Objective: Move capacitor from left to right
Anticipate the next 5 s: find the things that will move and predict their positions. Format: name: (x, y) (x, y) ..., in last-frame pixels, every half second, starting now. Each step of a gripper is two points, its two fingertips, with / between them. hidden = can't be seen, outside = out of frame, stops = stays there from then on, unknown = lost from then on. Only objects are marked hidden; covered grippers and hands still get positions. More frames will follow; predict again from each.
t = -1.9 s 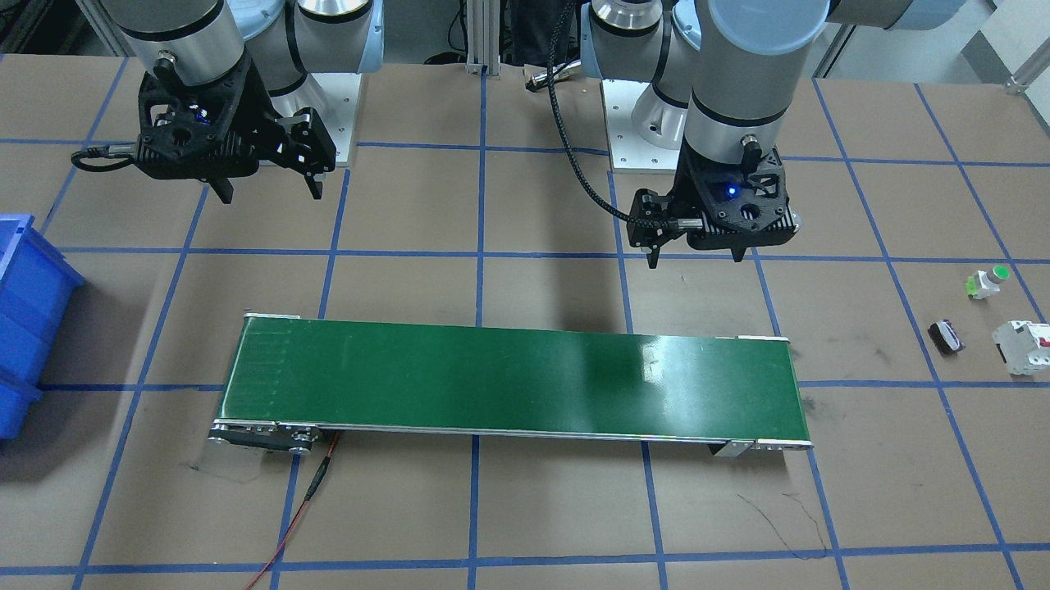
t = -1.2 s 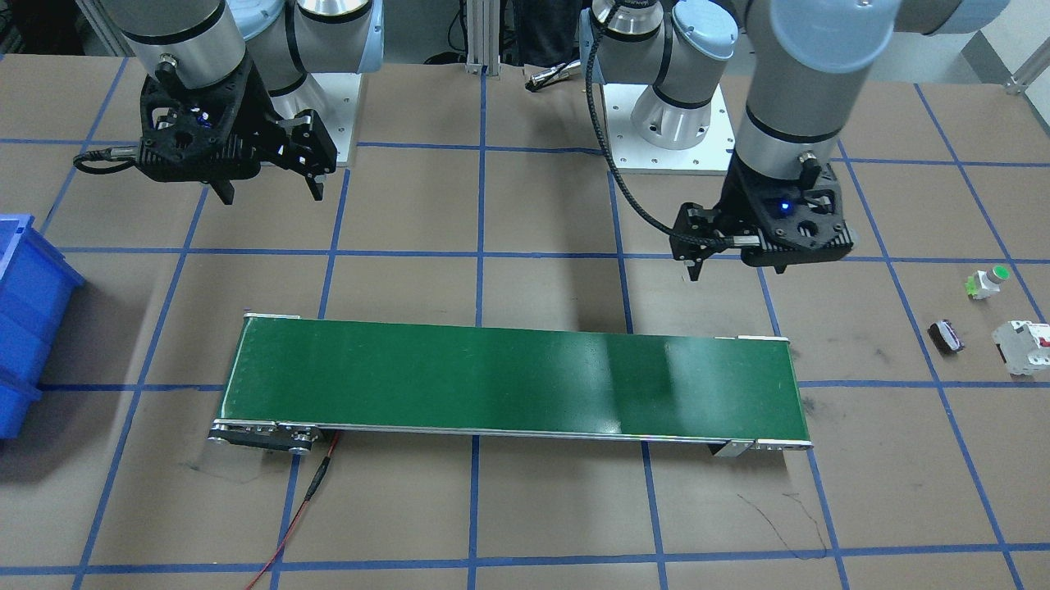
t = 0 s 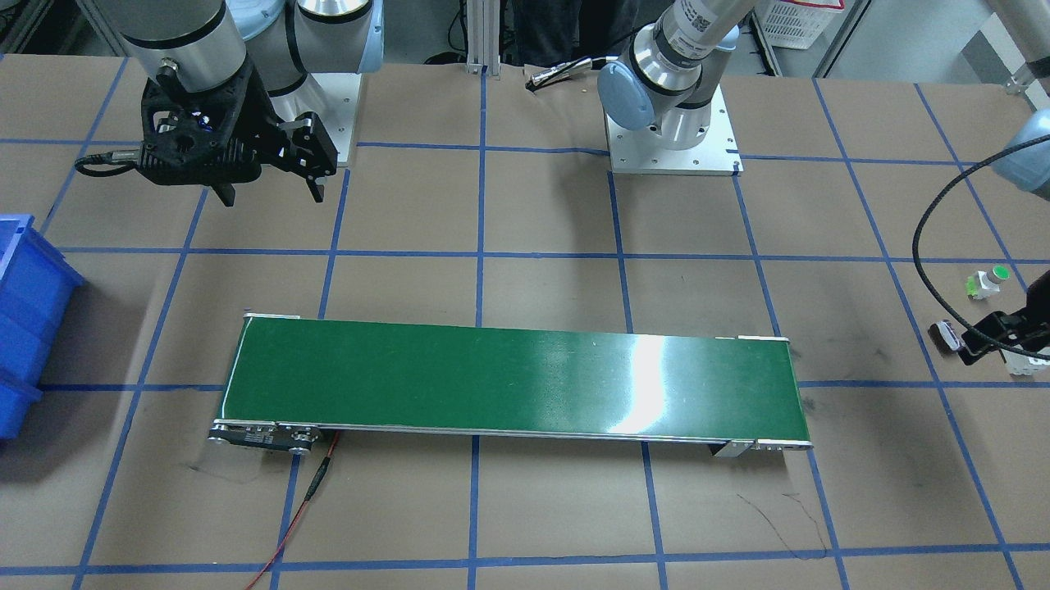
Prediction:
small black capacitor: (945, 336) (945, 336) (945, 336) (945, 336) (945, 336) (942, 340) (931, 355) (885, 369) (813, 384) (763, 393) (748, 392)
robot's left gripper: (1023, 348)/(966, 358) (1002, 355)/(958, 370) (979, 340)/(940, 362) (961, 323)/(920, 343) (964, 318)/(925, 336) (948, 324)/(933, 331) (964, 334)/(944, 339) (846, 373)/(822, 371) (781, 382)/(758, 377) (769, 388)/(747, 384) (775, 355)/(725, 353)

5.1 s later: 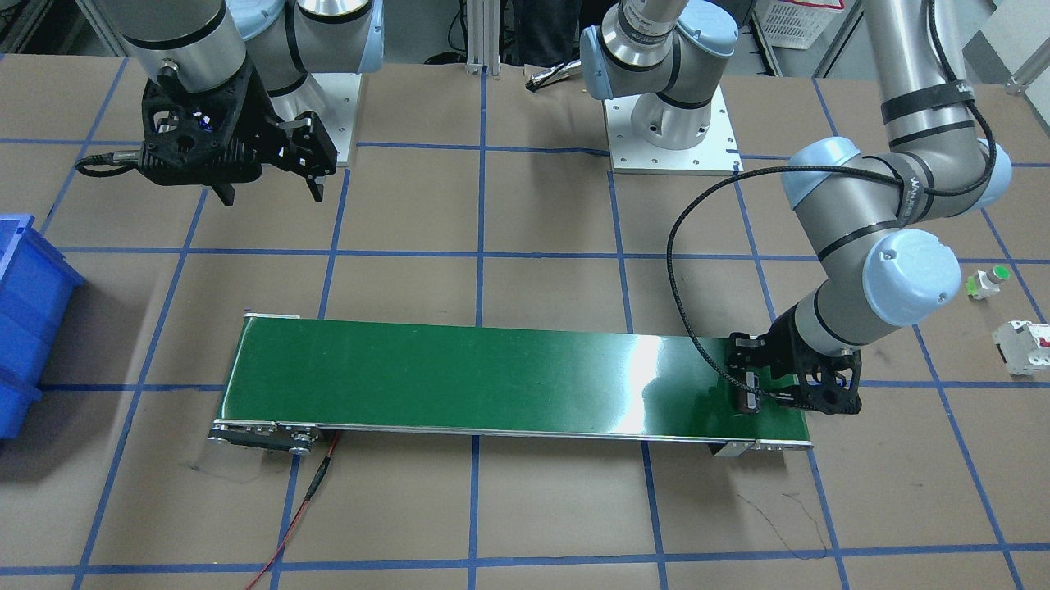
small black capacitor: (746, 392) (711, 390) (675, 389) (641, 388) (612, 386) (582, 384) (547, 383) (508, 382) (474, 381) (441, 379) (409, 378)
robot's left gripper: (777, 349)/(723, 347) (759, 273)/(687, 265) (736, 252)/(663, 240) stops
robot's right gripper: (319, 198)/(238, 203) (319, 198)/(238, 204) (319, 199)/(238, 205) (319, 199)/(238, 205) (319, 200)/(238, 205) (327, 238)/(249, 243) (344, 335)/(274, 340) (331, 360)/(264, 365) (314, 364)/(248, 370) (312, 372)/(251, 378) (312, 372)/(253, 378)

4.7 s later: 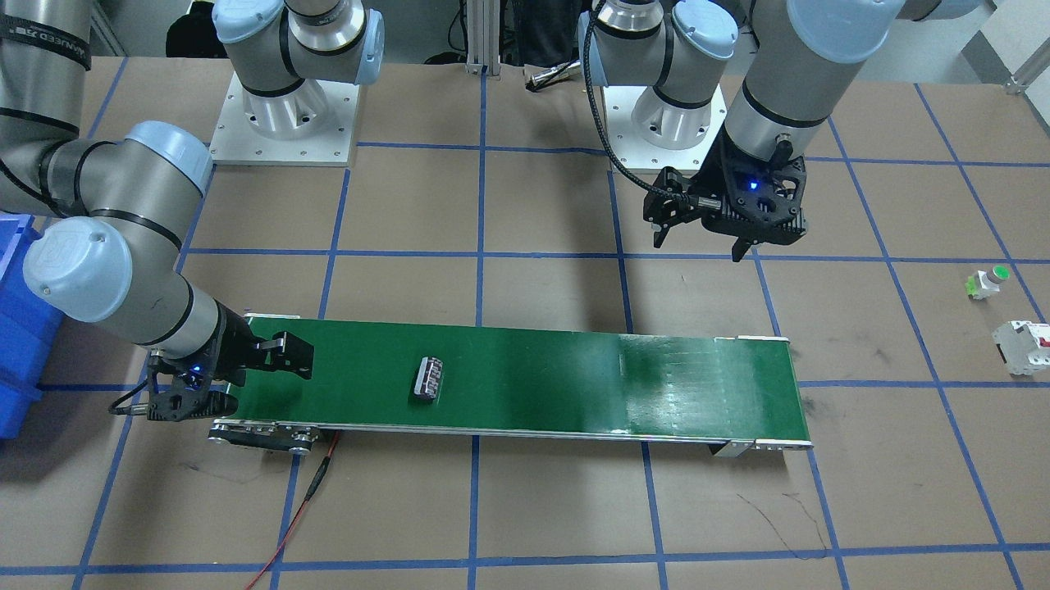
small black capacitor: (428, 379) (398, 377) (368, 376) (337, 375) (305, 374) (279, 373) (259, 372) (254, 373) hidden hidden hidden
robot's left gripper: (730, 256)/(659, 244) (733, 255)/(662, 245) (734, 255)/(663, 245) (733, 255)/(662, 245) (734, 256)/(663, 246) (735, 256)/(664, 246) (745, 259)/(673, 250) stops
robot's right gripper: (311, 372)/(250, 378) (316, 370)/(259, 375) (322, 373)/(266, 371) (322, 374)/(265, 373) (323, 374)/(266, 373) (320, 373)/(263, 372) (281, 373)/(251, 371) (269, 374)/(246, 372) (204, 390)/(177, 389) (52, 360)/(21, 361) outside

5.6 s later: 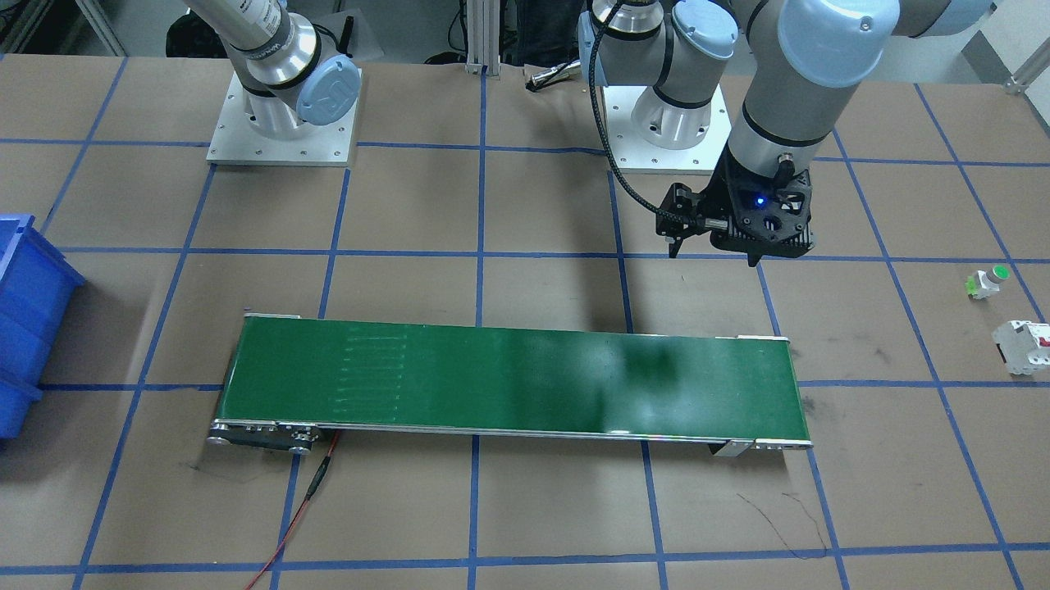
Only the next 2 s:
robot's right gripper: outside outside outside (18, 241)/outside (202, 234)/(117, 233)

